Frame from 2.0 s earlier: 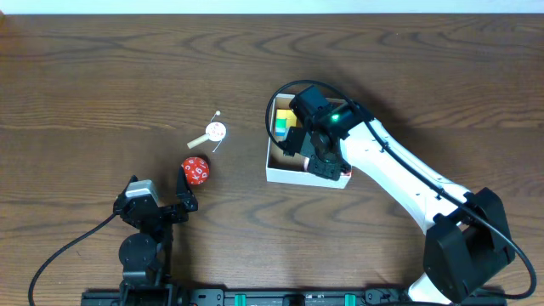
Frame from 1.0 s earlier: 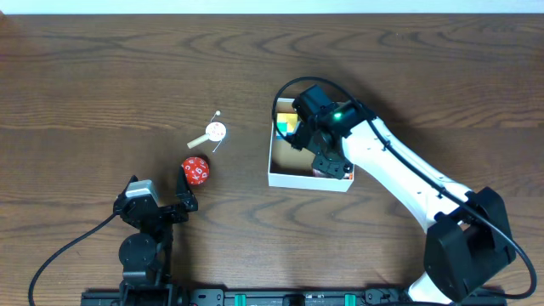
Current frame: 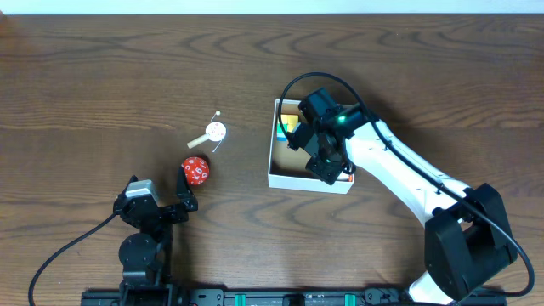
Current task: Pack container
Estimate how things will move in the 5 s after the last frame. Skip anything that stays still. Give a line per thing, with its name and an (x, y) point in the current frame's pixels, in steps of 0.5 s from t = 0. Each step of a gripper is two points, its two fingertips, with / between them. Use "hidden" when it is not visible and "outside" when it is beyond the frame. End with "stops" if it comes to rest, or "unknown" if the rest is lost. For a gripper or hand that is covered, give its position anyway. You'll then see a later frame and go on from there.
robot's left gripper: (137, 176)/(181, 169) (137, 176)/(181, 169) (137, 176)/(181, 169) (137, 176)/(181, 169) (137, 176)/(181, 169) (137, 176)/(181, 169) (143, 174)/(187, 170) (153, 158)/(201, 167) (158, 134)/(204, 140) (178, 164)/(216, 164) (190, 168)/(207, 168)
robot's right gripper: (319, 176)/(329, 163) (306, 175)/(318, 160) (301, 173)/(316, 153) (330, 136)/(357, 116) (377, 130)/(425, 121) stops

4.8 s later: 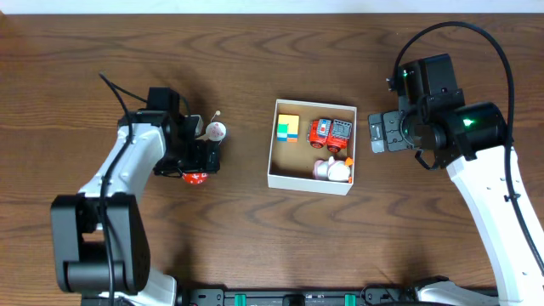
red many-sided die: (195, 170) (198, 172) (213, 153) (279, 148) (294, 151) hidden hidden hidden (283, 158) stops
robot's left gripper: (182, 167)/(218, 167) (197, 170)/(199, 170) (215, 149)/(218, 149) (291, 141)/(295, 144) (292, 158)/(295, 160) (285, 167)/(288, 169) (278, 156)/(301, 170) (268, 144)/(305, 168) (215, 136)/(256, 157) (157, 118)/(200, 137) (166, 119)/(198, 145)

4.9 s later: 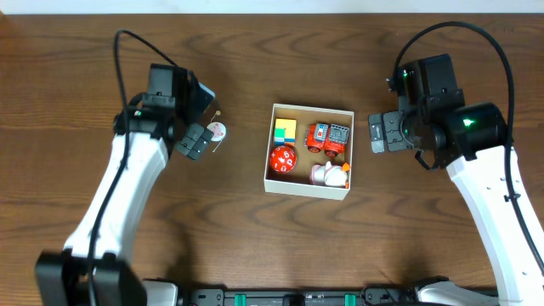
small white rattle drum: (210, 134) (210, 134) (210, 134) (210, 135) (212, 136) (220, 135) (248, 126) (275, 116) (288, 124) (300, 131) (300, 141)
robot's left gripper: (163, 113)/(198, 139) (181, 126)/(206, 153) (185, 124)/(209, 151) (187, 128)/(210, 153) (197, 142)/(202, 147) (207, 144)/(209, 147) (212, 116)/(214, 118) (269, 135)/(272, 137) (295, 150)/(297, 152) (297, 151)/(300, 152) (293, 146)/(304, 153)

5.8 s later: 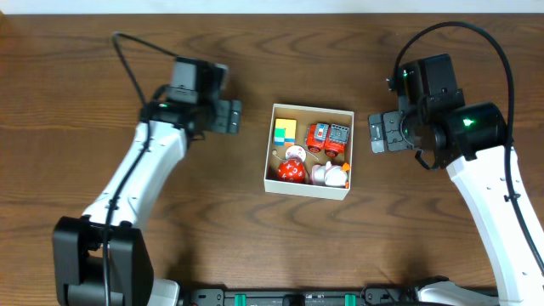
robot's left gripper: (198, 105)/(235, 112) (178, 104)/(218, 108) stops
robot's right gripper: (377, 129)/(425, 121) (377, 129)/(425, 121) (377, 129)/(425, 121) (377, 129)/(425, 121) (386, 121)/(438, 114) (456, 185)/(525, 180) (441, 189)/(498, 193) (401, 170)/(448, 168) (395, 173)/(440, 170) stops

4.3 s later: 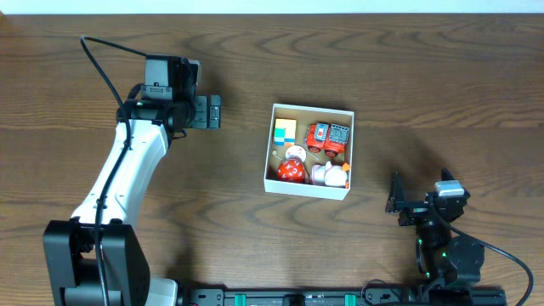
robot's left gripper: (178, 104)/(218, 108) (178, 104)/(218, 108) (178, 106)/(217, 110) (128, 96)/(187, 104) (76, 220)/(150, 229) (122, 185)/(180, 191) (149, 170)/(196, 174) stops

